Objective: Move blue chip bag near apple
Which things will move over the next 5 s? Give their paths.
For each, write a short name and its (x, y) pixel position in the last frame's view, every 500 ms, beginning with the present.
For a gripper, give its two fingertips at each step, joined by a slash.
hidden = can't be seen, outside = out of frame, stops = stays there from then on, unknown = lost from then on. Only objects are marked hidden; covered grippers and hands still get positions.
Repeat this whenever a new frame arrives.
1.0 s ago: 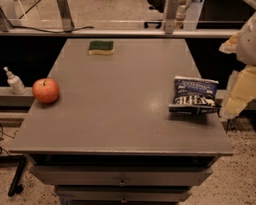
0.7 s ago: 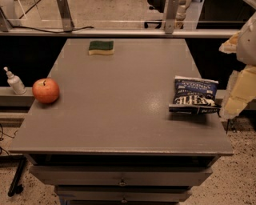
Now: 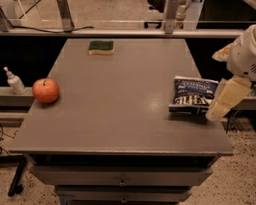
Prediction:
blue chip bag: (195, 95) (195, 95) (195, 95) (194, 96) (193, 96) (191, 94) (189, 92) (180, 82) (174, 81) (147, 78) (117, 78)
robot gripper: (210, 118)/(213, 57) (200, 122)/(206, 63) (196, 127)/(202, 70) (196, 132)/(200, 78) (195, 132)/(196, 89) (194, 117)/(196, 86) (193, 102)/(196, 83) (185, 90)/(188, 71) (180, 89)/(182, 70) (154, 87)/(154, 66) (125, 86)/(123, 67)

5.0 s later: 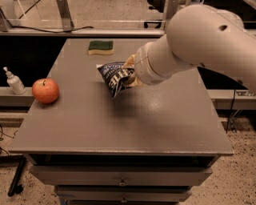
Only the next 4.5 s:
blue chip bag: (117, 78) (95, 83) (83, 86) (76, 88) (73, 89) (74, 89) (76, 89) stops
robot gripper: (125, 86)/(123, 67) (104, 90)/(101, 72) (92, 92)/(88, 74) (84, 95)/(81, 77) (82, 96)/(79, 78) (84, 101)/(78, 71) (86, 106)/(76, 64) (87, 110)/(75, 58) (89, 113)/(76, 57) (124, 88)/(119, 25)

